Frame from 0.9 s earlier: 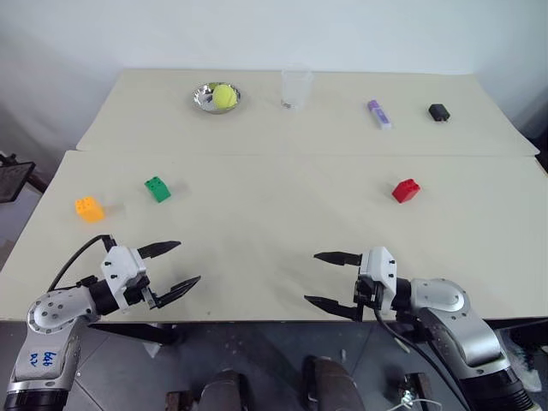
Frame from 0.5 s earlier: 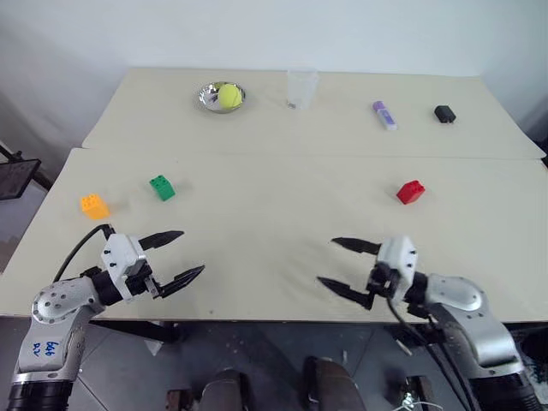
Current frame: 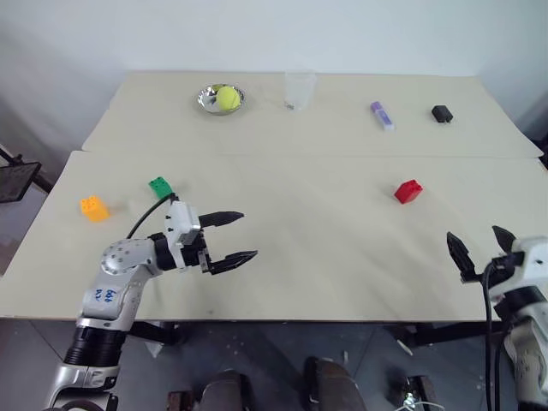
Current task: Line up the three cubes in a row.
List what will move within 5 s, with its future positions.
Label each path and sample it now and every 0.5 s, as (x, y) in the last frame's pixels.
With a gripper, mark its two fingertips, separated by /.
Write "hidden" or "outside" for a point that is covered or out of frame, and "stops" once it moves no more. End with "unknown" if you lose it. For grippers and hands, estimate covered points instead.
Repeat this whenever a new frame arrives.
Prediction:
red toy block: (409, 192) (405, 192) (401, 192) (349, 223) (321, 236) (323, 237) (323, 237) (323, 237) (324, 237) (328, 239) (330, 240)
green toy block: (162, 188) (160, 189) (158, 190) (157, 191) (156, 191) (158, 191) (157, 191) (156, 191) (157, 190) (162, 187) (203, 198)
left gripper: (244, 215)/(258, 252) (246, 214)/(260, 251) (248, 212)/(263, 250) (241, 219)/(255, 256) (200, 222)/(221, 252) (79, 238)/(120, 241) (68, 228)/(112, 219) (116, 179)/(161, 176) (138, 191)/(176, 187) (153, 190)/(173, 186) (196, 195)/(209, 207)
right gripper: (492, 226)/(448, 232) (450, 206)/(421, 213) (408, 187)/(395, 194) (353, 213)/(347, 228) (325, 217)/(324, 240) (335, 194)/(334, 236) (320, 210)/(321, 255) (318, 212)/(319, 258) (321, 218)/(322, 263) (321, 218)/(323, 262) (340, 225)/(340, 268)

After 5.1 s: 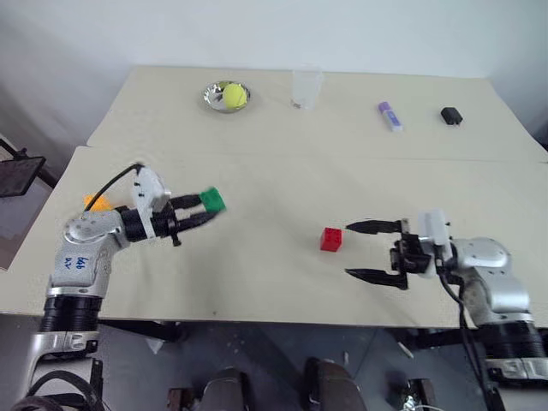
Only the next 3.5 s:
green toy block: (212, 201) (266, 240) stops
orange toy block: (98, 205) (93, 207) (89, 209) (92, 208) (92, 208) (95, 208) (141, 219) (203, 237)
left gripper: (205, 197)/(218, 212) (264, 230)/(267, 250) (264, 215)/(263, 247) (75, 228)/(118, 235) (57, 226)/(96, 217) (75, 214)/(109, 206) (132, 218)/(151, 222) (200, 229)/(209, 248)
right gripper: (345, 227)/(344, 270) (371, 251)/(367, 296) (363, 247)/(360, 295) (321, 217)/(318, 265) (310, 214)/(309, 262) (304, 215)/(301, 262) (316, 222)/(312, 267) (334, 226)/(330, 271)

